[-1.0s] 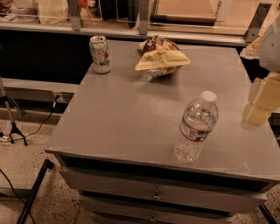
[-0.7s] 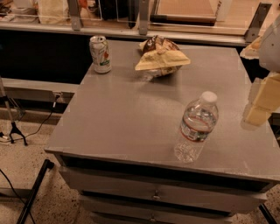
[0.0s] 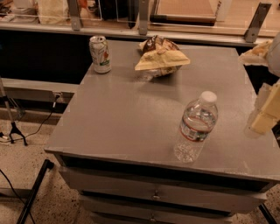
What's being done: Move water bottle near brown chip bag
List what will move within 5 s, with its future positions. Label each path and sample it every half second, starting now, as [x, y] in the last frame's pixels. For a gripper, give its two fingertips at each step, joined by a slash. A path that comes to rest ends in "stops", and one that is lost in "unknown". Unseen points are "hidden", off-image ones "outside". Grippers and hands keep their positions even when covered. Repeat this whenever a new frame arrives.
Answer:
robot gripper with yellow fingers: [240, 59]/[251, 133] [223, 67]/[242, 146] [195, 74]/[214, 156] [199, 73]/[219, 155] [206, 72]/[226, 151] [207, 71]/[226, 149] [204, 74]/[221, 147] [199, 78]/[214, 145] [193, 91]/[200, 132] [193, 92]/[197, 127] [192, 93]/[196, 127]

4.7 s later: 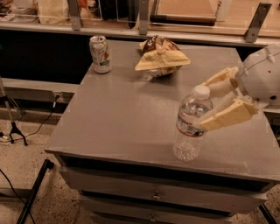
clear plastic water bottle: [192, 124] [192, 126] [196, 114] [202, 91] [210, 61] [208, 59] [206, 56] [205, 58] [205, 56] [204, 57] [203, 62]
robot gripper with yellow fingers: [192, 93]/[196, 126] [192, 94]/[196, 127] [197, 81]/[199, 114] [205, 60]/[205, 91] [214, 34]/[212, 59] [212, 34]/[209, 56] [210, 34]/[206, 52] [209, 36]/[205, 53] [208, 35]/[204, 52] [211, 31]/[203, 55] [221, 23]/[205, 65]

